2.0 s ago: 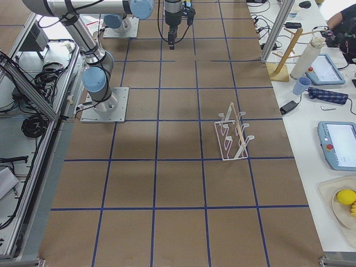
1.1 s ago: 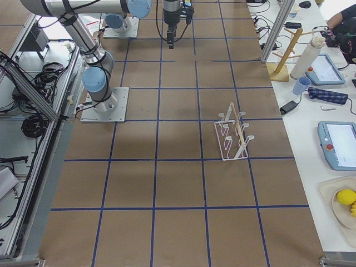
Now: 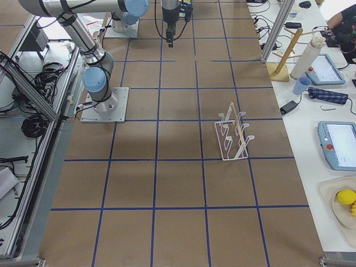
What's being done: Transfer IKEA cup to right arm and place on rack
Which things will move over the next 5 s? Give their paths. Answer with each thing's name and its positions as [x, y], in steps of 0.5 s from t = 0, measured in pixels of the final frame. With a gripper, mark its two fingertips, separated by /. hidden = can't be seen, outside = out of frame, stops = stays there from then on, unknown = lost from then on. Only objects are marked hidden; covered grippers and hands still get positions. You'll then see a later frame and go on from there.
robot's right gripper: [173, 36]/[171, 47] [172, 24]/[170, 38] [173, 3]/[171, 20] outside/[173, 16] outside/[174, 12] outside/[176, 9] outside/[177, 6] stops

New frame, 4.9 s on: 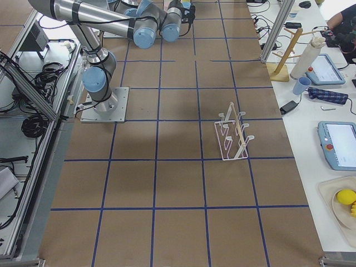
robot's right gripper: outside/[178, 5] outside/[178, 5] outside/[178, 5] outside/[180, 7] outside/[181, 5] outside/[181, 5] outside/[181, 5] outside/[180, 3] outside outside outside

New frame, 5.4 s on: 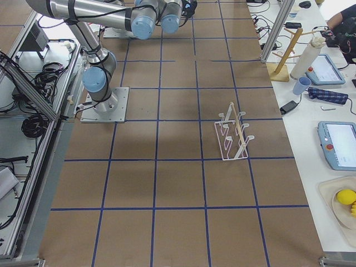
yellow cup: hidden hidden hidden hidden hidden [189, 7] [191, 34] [193, 62] [198, 84] [207, 94] [216, 104]
robot's left gripper: outside outside outside outside outside outside [187, 3]/outside [191, 3]/[191, 9] outside outside outside
robot's right gripper: outside outside outside outside outside [195, 2]/[189, 13] [186, 30]/[183, 43] [187, 57]/[189, 68] [202, 79]/[204, 89] [215, 92]/[218, 102] [218, 97]/[221, 107]

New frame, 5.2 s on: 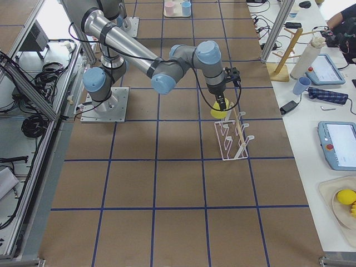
yellow cup: [220, 109] [222, 112] [220, 115] [219, 118] stops
robot's right gripper: [220, 101]/[223, 111] [222, 104]/[225, 114] [221, 108]/[223, 118] [219, 111]/[222, 121] [219, 112]/[221, 122] [218, 111]/[221, 123] [210, 97]/[213, 112] [192, 68]/[193, 83] [185, 48]/[184, 61] [179, 36]/[179, 48] [177, 34]/[177, 46]

